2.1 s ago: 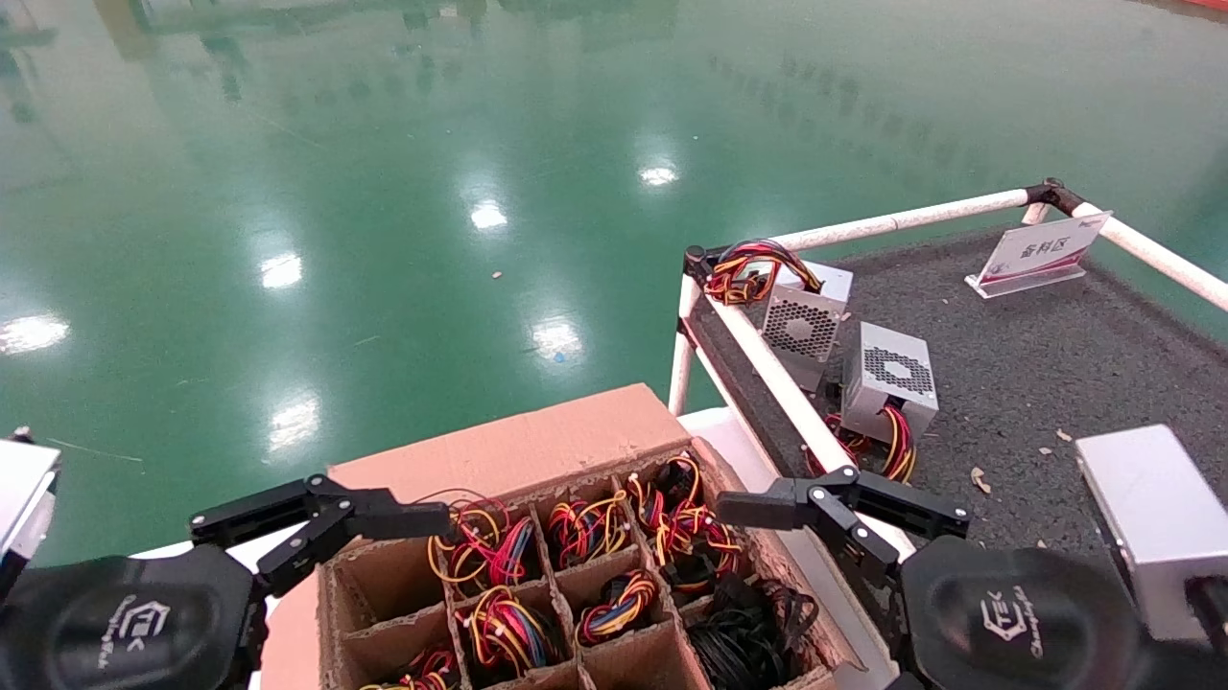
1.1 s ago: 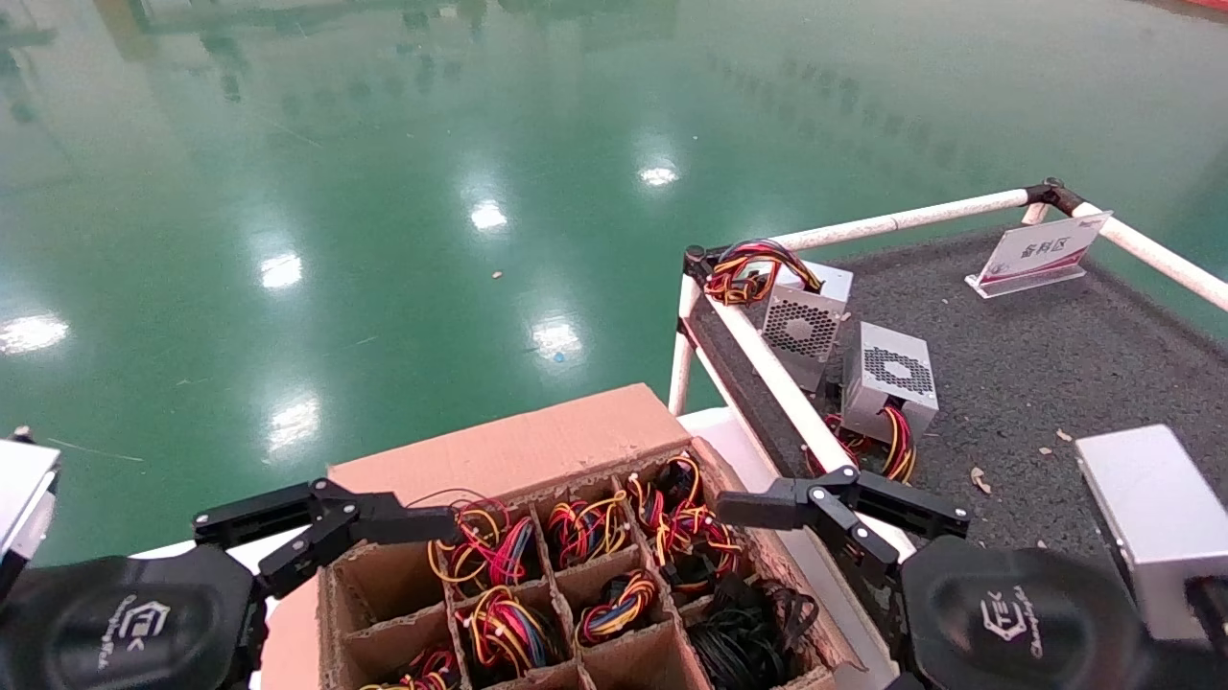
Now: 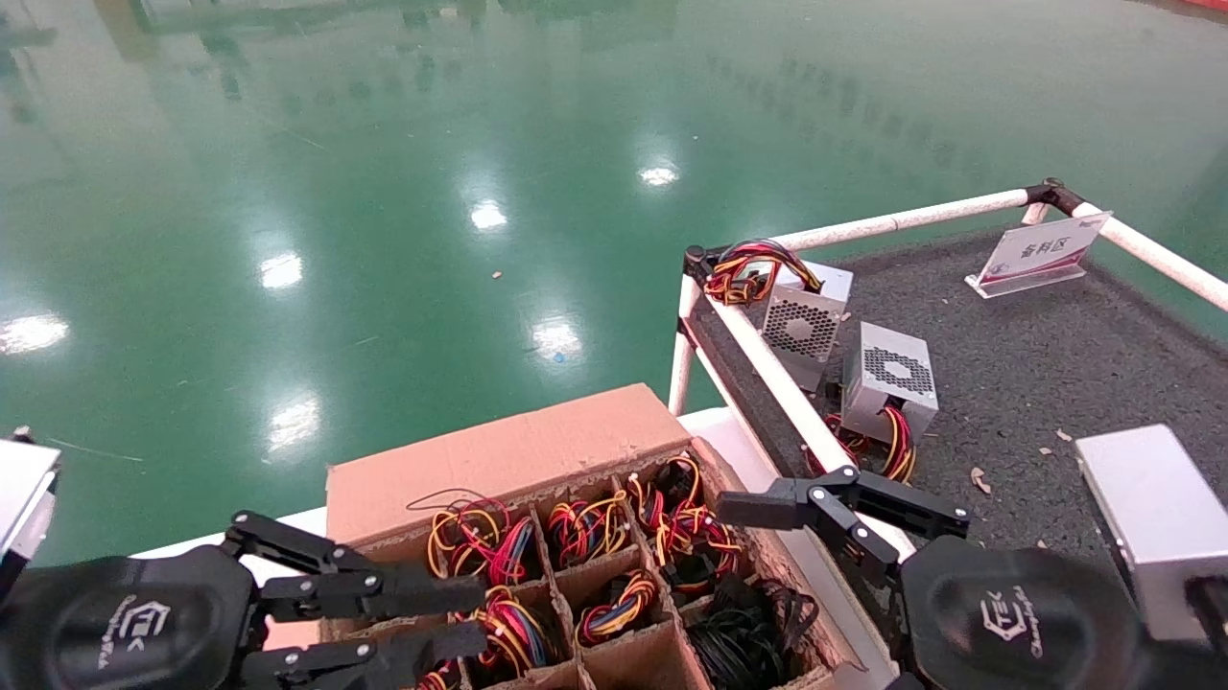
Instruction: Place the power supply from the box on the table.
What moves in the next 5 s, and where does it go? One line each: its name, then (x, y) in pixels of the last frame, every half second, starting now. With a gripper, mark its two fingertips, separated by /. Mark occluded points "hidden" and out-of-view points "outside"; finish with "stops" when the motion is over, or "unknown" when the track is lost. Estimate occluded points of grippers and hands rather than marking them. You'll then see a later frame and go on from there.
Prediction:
grey power supply with coloured cables: (618, 623) (618, 623) (618, 623) (618, 623) (618, 623) (618, 623) (617, 621) (615, 613) (611, 597) (627, 430) (801, 376)
robot's left gripper: (377, 649)/(382, 596) (382, 627)/(383, 615) (382, 627)/(383, 615) (378, 647)/(382, 597) outside/(371, 562) outside/(357, 543) outside/(353, 539) stops
robot's right gripper: outside/(718, 559) outside/(719, 559) outside/(711, 557) outside/(690, 580) outside/(639, 579) (622, 675)/(616, 576) (621, 641)/(618, 572) (613, 627)/(611, 598) (592, 567)/(593, 554) (642, 297)/(646, 287) outside

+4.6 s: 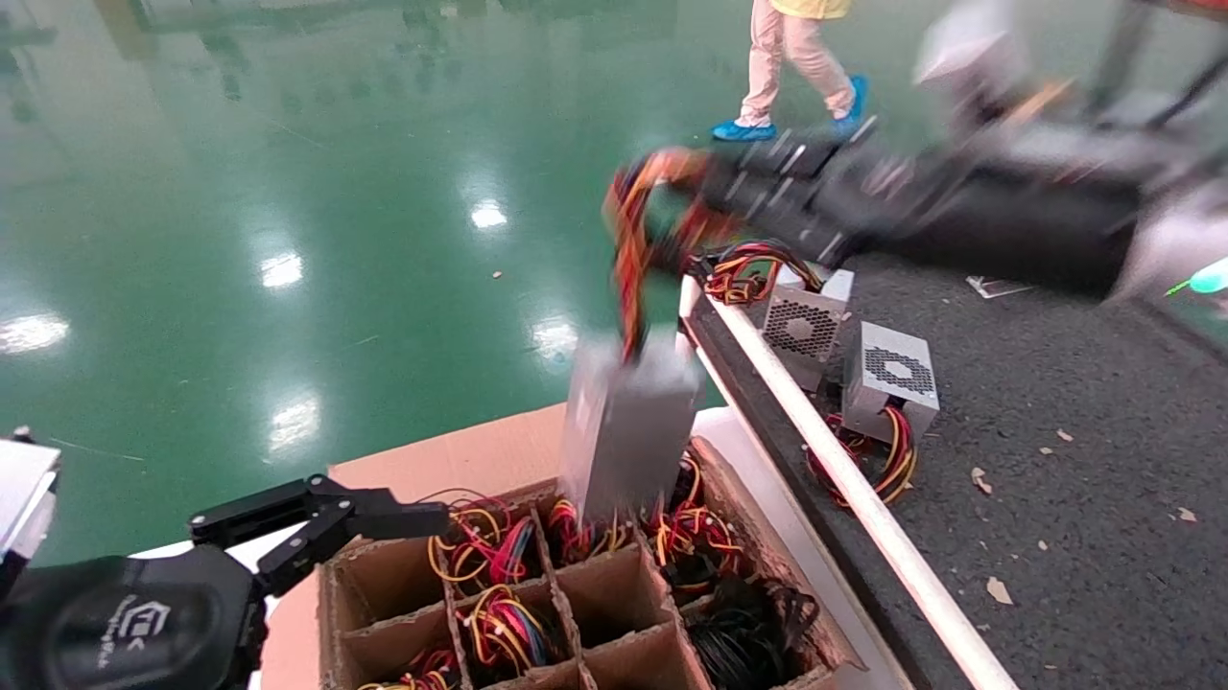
grey power supply with coloured cables: (631, 389) (843, 373) (1055, 357) (952, 396) (1011, 404) (997, 447) (992, 448) (992, 464) (1003, 484) (990, 489) (991, 492)
robot's right gripper: (677, 226)/(681, 215) outside (1132, 166)/(1139, 157) (1078, 268)/(1084, 261) (1101, 283)/(1108, 276) (1115, 304)/(1122, 297) (1116, 321)/(1122, 314) (1113, 340)/(1118, 334) (1107, 374)/(1112, 369) (1084, 401)/(1089, 397) (1081, 404)/(1090, 396)

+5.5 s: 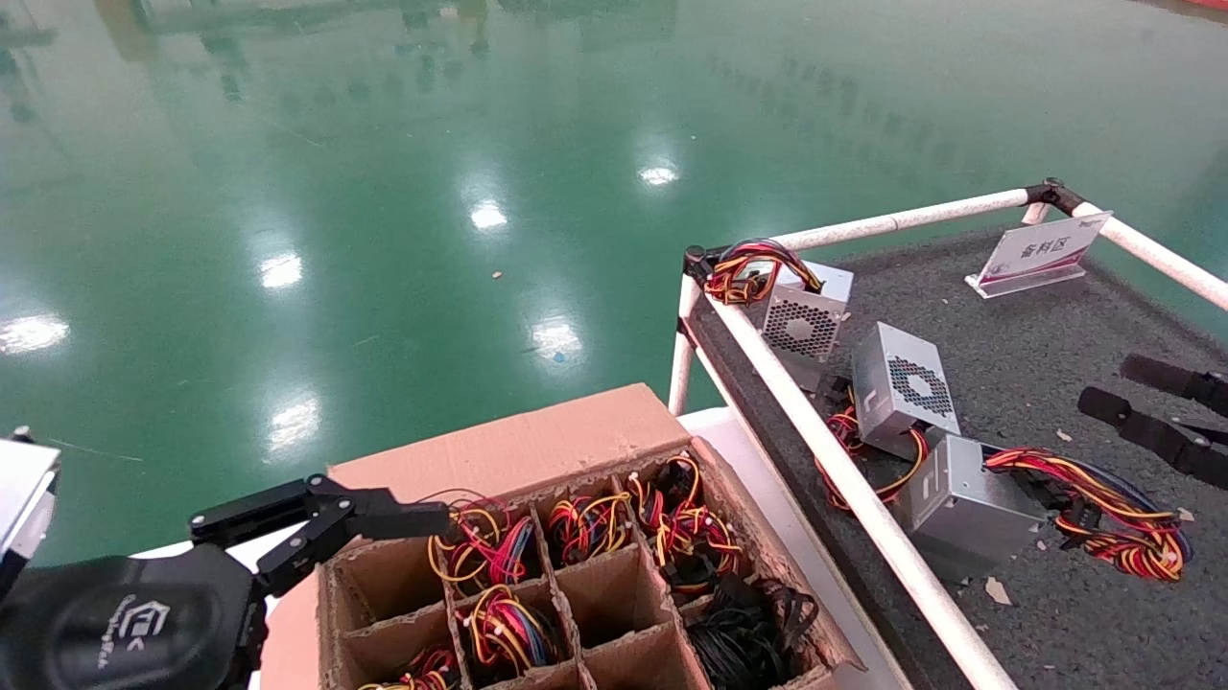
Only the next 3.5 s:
robot's right gripper: (1081, 411)/(1103, 390) (1085, 423)/(1123, 386) (1084, 429)/(1126, 386) (1002, 446)/(1033, 392) (903, 492)/(922, 415) (816, 573)/(828, 461) outside/(743, 535) outside/(710, 575)

